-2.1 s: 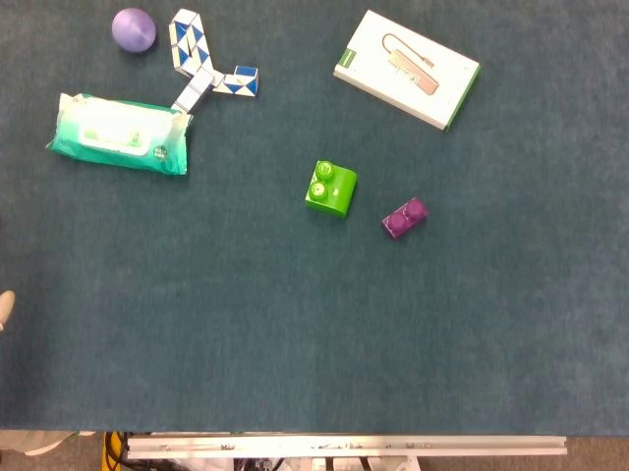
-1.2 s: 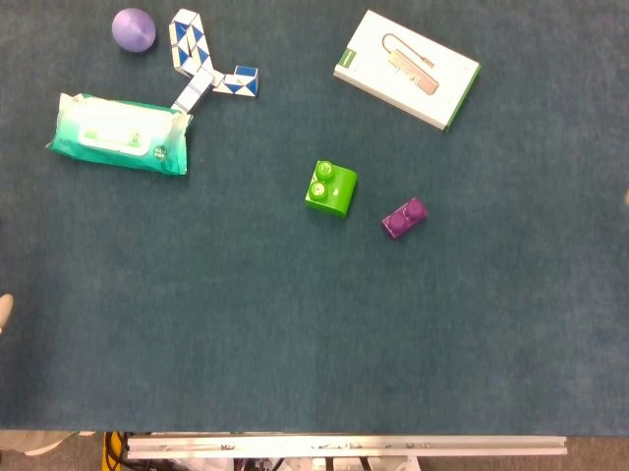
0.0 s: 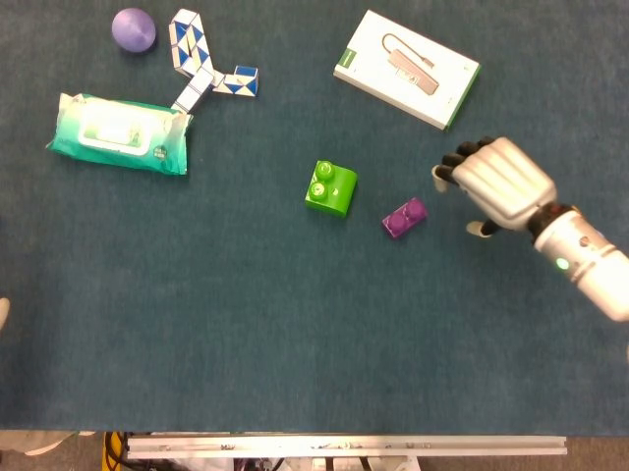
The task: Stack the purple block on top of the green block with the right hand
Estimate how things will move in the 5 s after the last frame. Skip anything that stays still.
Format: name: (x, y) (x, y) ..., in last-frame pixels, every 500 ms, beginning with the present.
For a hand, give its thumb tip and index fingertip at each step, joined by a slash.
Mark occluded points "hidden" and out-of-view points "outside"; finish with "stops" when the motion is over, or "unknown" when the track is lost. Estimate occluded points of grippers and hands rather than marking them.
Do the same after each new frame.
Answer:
purple block: (405, 218) (405, 218) (404, 218) (400, 215) (377, 198) (342, 176) (330, 153) (326, 139) (324, 146) (345, 152) (357, 155)
green block: (331, 188) (331, 188) (331, 188) (331, 188) (331, 188) (331, 188) (331, 188) (331, 188) (334, 190) (344, 199) (348, 201)
right robot hand: (470, 228)/(441, 188) (437, 224)/(411, 190) (419, 223)/(397, 198) (413, 220)/(395, 201) (391, 203)/(373, 184) (357, 182)/(338, 162) (345, 160)/(326, 140) (340, 146)/(322, 126) (338, 152)/(319, 133) (359, 158)/(339, 138) (371, 161)/(352, 141)

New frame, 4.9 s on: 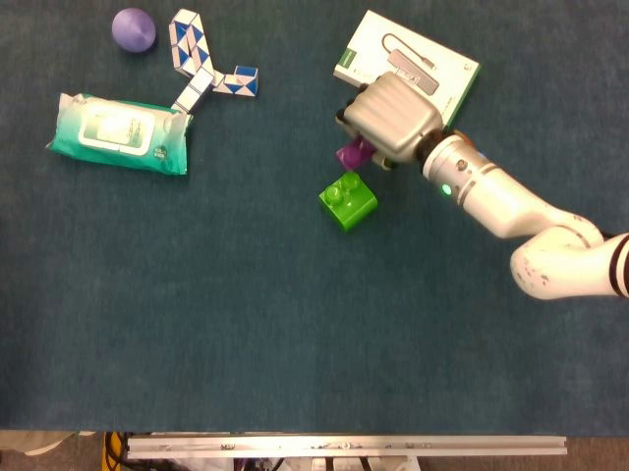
purple block: (359, 150) (348, 176) (340, 184) (341, 186) (342, 186) (345, 188) (347, 190) stops
right robot hand: (374, 156)/(354, 136) (363, 181)/(344, 162) (356, 188)/(336, 170) (357, 190)/(336, 173) (358, 190)/(337, 173) (360, 192)/(339, 175) (362, 193)/(341, 177) (362, 192)/(337, 176) (367, 195)/(331, 175) (361, 201)/(314, 177) (358, 208)/(314, 185)

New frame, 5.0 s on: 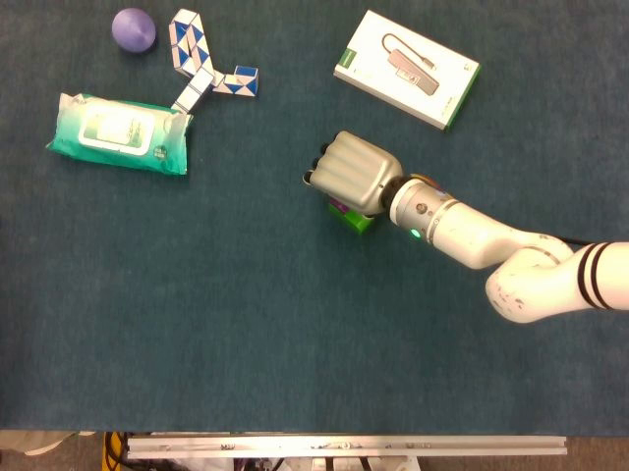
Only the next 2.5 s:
right robot hand: (358, 208)/(314, 185) (356, 207)/(323, 189) (360, 209)/(313, 181) (376, 203)/(299, 151) (436, 168)/(372, 100) (548, 139)/(510, 63)

